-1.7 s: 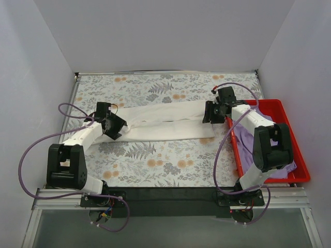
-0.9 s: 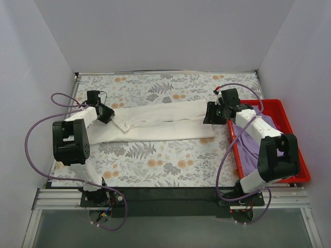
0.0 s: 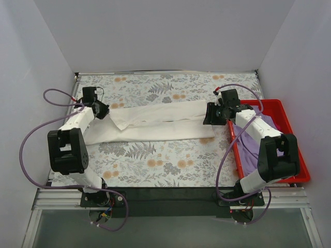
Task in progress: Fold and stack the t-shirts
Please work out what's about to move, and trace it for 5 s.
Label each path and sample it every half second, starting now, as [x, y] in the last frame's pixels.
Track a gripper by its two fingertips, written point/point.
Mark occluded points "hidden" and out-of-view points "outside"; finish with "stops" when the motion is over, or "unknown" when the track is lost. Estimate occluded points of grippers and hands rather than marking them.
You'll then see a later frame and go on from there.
robot's left gripper: [107, 113]/[108, 111] [108, 132]/[109, 129] [113, 123]/[120, 118] [125, 128]/[132, 127] [125, 129]/[128, 129] [131, 128]/[133, 128] [130, 128]/[140, 127] [116, 119]/[118, 117] [116, 118]/[117, 116] [120, 114]/[122, 112] [135, 123]/[137, 121]
robot's right gripper: [204, 123]/[211, 123] [202, 124]/[210, 124] [202, 124]/[209, 124] [202, 124]/[209, 124] [202, 125]/[209, 125] [202, 125]/[209, 125] [201, 125]/[208, 125] [195, 123]/[202, 123] stops

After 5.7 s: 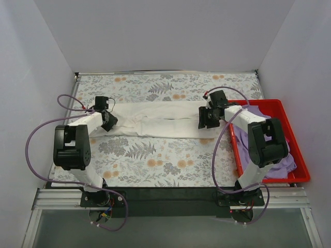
white t-shirt: [153, 120] [153, 118] [152, 119] [151, 119] [149, 123] [146, 126] [145, 129] stops
robot's left gripper: [111, 128]/[115, 124] [105, 123]/[109, 118] [98, 123]/[104, 116] [99, 122]/[105, 116] [99, 102]/[107, 98] [98, 98]/[109, 92] [130, 89]/[137, 86] [128, 96]/[135, 94] stops
robot's right gripper: [199, 127]/[207, 127] [202, 132]/[210, 132] [199, 126]/[207, 125] [195, 140]/[203, 137] [171, 177]/[175, 170] [177, 151]/[183, 146] [182, 147]/[187, 142] [177, 150]/[182, 145] [177, 153]/[180, 149] [176, 155]/[179, 150] [177, 157]/[179, 153]

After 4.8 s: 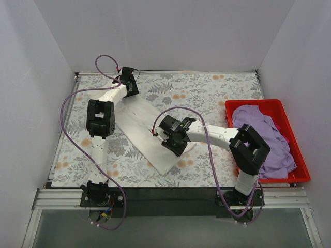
robot's left gripper: [128, 96]/[135, 94] [128, 96]/[135, 94] [128, 96]/[135, 94] [128, 96]/[135, 94] [127, 96]/[135, 94] [127, 95]/[136, 94] [127, 95]/[136, 94] [130, 93]/[141, 93] [136, 90]/[149, 90] [135, 81]/[150, 75] [133, 147]/[148, 138]
robot's right gripper: [177, 156]/[179, 152] [178, 159]/[180, 156] [179, 158]/[179, 157] [178, 162]/[179, 161] [180, 164]/[181, 162] [181, 145]/[184, 142] [185, 151]/[189, 148] [177, 166]/[180, 163] [177, 172]/[182, 166] [184, 148]/[191, 143] [181, 147]/[187, 144]

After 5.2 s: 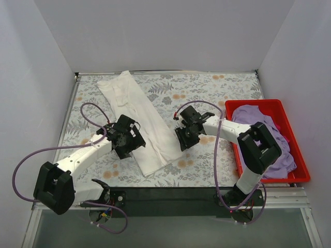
white t-shirt: [141, 126] [141, 126] [141, 126] [142, 126] [145, 126] [148, 126] [148, 126] [148, 126] [148, 126] [148, 126] [151, 131]
robot's left gripper: [130, 156]/[144, 146] [131, 141]/[143, 133] [122, 98]/[131, 93] [125, 98]/[133, 95] [135, 96]/[145, 94] [130, 102]/[145, 97] [128, 155]/[143, 148] [131, 176]/[144, 169] [136, 177]/[146, 173] [143, 176]/[145, 175] [145, 182]/[147, 181]
robot's right gripper: [182, 150]/[187, 147] [181, 151]/[186, 149] [181, 151]/[185, 149] [182, 151]/[183, 151] [182, 157]/[183, 157] [183, 156]/[189, 154] [183, 155]/[189, 153] [183, 158]/[189, 156] [183, 160]/[188, 159] [185, 161]/[186, 161] [191, 169]/[192, 169]

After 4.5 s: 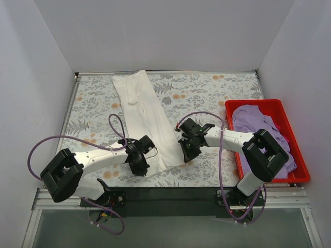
white t-shirt: [148, 126] [151, 131] [147, 117] [146, 114] [145, 113] [145, 113] [145, 113] [145, 113] [145, 117] [145, 122] [145, 126]
robot's left gripper: [143, 176]/[145, 175] [146, 179]/[148, 179] [131, 135]/[133, 134] [127, 120]/[128, 119] [127, 120]/[129, 119] [128, 121]/[130, 120] [123, 115]/[133, 109] [143, 139]/[148, 137] [144, 143]/[149, 140] [146, 146]/[151, 144] [140, 150]/[146, 146]
robot's right gripper: [185, 162]/[186, 161] [189, 167]/[190, 166] [173, 124]/[173, 123] [168, 111]/[169, 110] [164, 107]/[165, 107] [166, 110]/[167, 110] [164, 109]/[167, 107] [154, 118]/[156, 117] [150, 115]/[153, 114] [154, 105]/[159, 103] [164, 118]/[169, 116]

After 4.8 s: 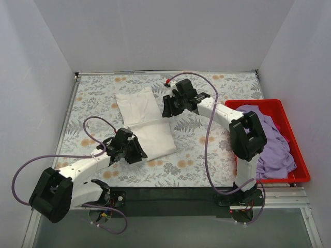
white t-shirt: [145, 126] [145, 126] [145, 126] [145, 126] [147, 127] [154, 130] stops
robot's left gripper: [142, 159]/[147, 156] [135, 132]/[139, 129] [129, 121]/[135, 117] [136, 152]/[140, 148] [135, 158]/[137, 155] [133, 157]/[137, 154] [138, 162]/[142, 159] [133, 167]/[139, 161] [131, 169]/[142, 161] [134, 171]/[145, 165] [139, 170]/[144, 168]
robot's right gripper: [163, 115]/[168, 113] [168, 130]/[173, 128] [167, 136]/[171, 135] [159, 145]/[162, 144] [163, 151]/[165, 150] [169, 157]/[172, 156] [171, 165]/[172, 164] [175, 163]/[177, 163] [181, 153]/[190, 150] [180, 157]/[189, 154] [179, 161]/[187, 158]

